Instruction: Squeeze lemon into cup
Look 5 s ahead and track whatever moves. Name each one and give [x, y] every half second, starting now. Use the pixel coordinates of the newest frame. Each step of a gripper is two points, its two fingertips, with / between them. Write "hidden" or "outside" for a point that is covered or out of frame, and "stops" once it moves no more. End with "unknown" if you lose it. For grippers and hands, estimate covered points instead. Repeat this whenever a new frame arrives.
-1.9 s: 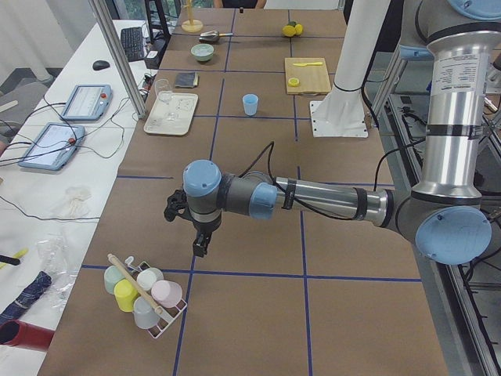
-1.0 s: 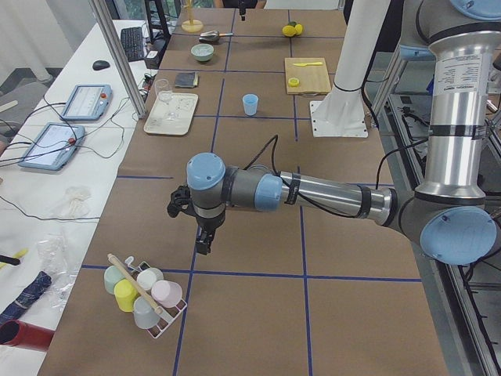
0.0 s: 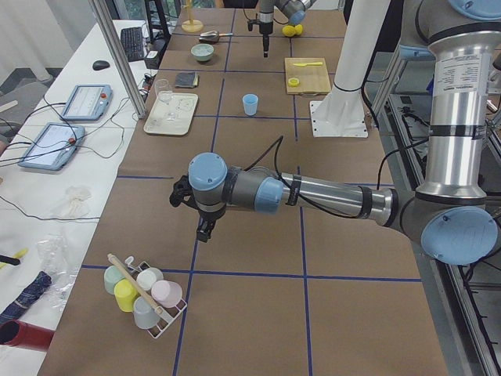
yellow lemon slice: [294, 81] [294, 81] [294, 81] [294, 81] [294, 81] [294, 81] [293, 81] [292, 81] [291, 81] [291, 79] [284, 79]
robot's right gripper: [264, 56]/[264, 51] [285, 78]/[286, 72] [296, 83]/[297, 75] [298, 87]/[298, 77] [297, 87]/[297, 79] [296, 88]/[297, 79] [295, 86]/[295, 80] [293, 83]/[293, 78] [293, 82]/[293, 78] [294, 78]/[294, 75] [289, 72]/[290, 69]

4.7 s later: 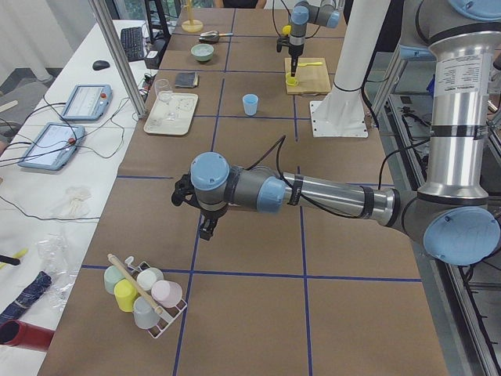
yellow lemon slice: [291, 78] [276, 80] [261, 83] [248, 86] [249, 88] [250, 90] hidden hidden hidden hidden hidden
metal muddler with black tip: [240, 204] hidden hidden hidden hidden hidden hidden [240, 204] [240, 204] [239, 202] [237, 189]
robot's left gripper: [210, 234]/[221, 209] [212, 236]/[223, 210] [213, 236]/[224, 211] [213, 236]/[224, 211] [213, 235]/[224, 209] [214, 234]/[225, 208] [214, 234]/[224, 208] [212, 225]/[220, 201] [217, 214]/[222, 195] [223, 212]/[229, 195] [226, 211]/[229, 203]
robot's right gripper: [292, 75]/[292, 72] [286, 71]/[287, 68] [270, 79]/[272, 76] [251, 88]/[253, 85] [249, 92]/[252, 88] [252, 96]/[255, 90] [252, 97]/[257, 89] [249, 85]/[254, 77] [243, 63]/[248, 56] [242, 60]/[247, 52] [242, 60]/[247, 52]

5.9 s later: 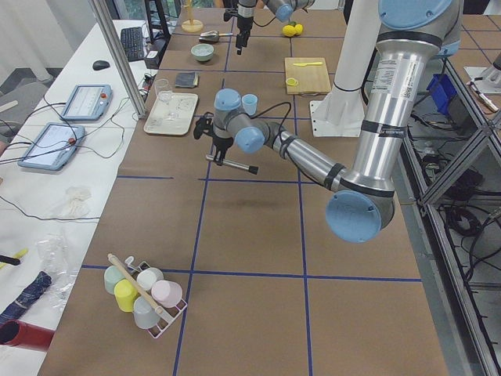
metal muddler with black tip: [232, 164] [232, 111] [233, 74] [234, 76] [236, 77] [238, 80] [239, 84] [241, 87] [240, 79] [240, 69] [222, 87]
robot's left gripper: [218, 161]/[221, 156] [220, 101]/[222, 96] [222, 67]/[225, 63] [223, 67]/[226, 64] [227, 72]/[230, 69] [232, 74]/[235, 71] [234, 79]/[237, 76] [234, 82]/[237, 79] [234, 84]/[237, 81] [234, 70]/[238, 67] [221, 66]/[224, 63]
robot's right gripper: [240, 57]/[245, 50] [238, 53]/[243, 46] [235, 49]/[240, 42] [234, 47]/[239, 40] stops

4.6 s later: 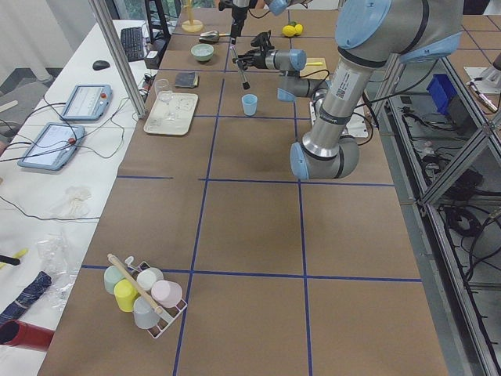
metal muddler with black tip: [240, 67] [217, 92] [215, 124] [227, 160] [236, 189] [235, 195] [236, 199] [237, 201] hidden hidden hidden
robot's left gripper: [234, 65]/[237, 62] [216, 71]/[219, 68] [190, 120]/[194, 117] [202, 177]/[206, 173] [224, 193]/[225, 188] [224, 202]/[224, 196] [223, 206]/[223, 201] [224, 207]/[225, 201] [228, 206]/[229, 200] [224, 200]/[229, 183] [198, 232]/[208, 211]
robot's right gripper: [234, 47]/[239, 39] [233, 42]/[237, 34] [234, 32]/[236, 24] [236, 30]/[238, 22] [237, 30]/[239, 23] [237, 30]/[239, 23] [238, 31]/[240, 24] [240, 32]/[241, 25] [240, 32]/[241, 26] [239, 31]/[241, 24] [239, 26]/[241, 20]

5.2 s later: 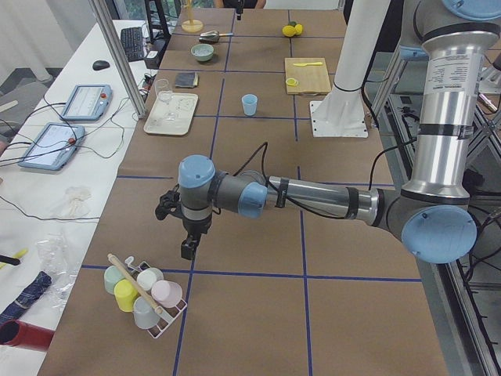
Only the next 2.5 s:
robot's left gripper: [192, 251]/[204, 229] [205, 269]/[213, 241] [209, 259]/[214, 231] [211, 258]/[216, 230] [213, 260]/[217, 232] [214, 261]/[218, 233]

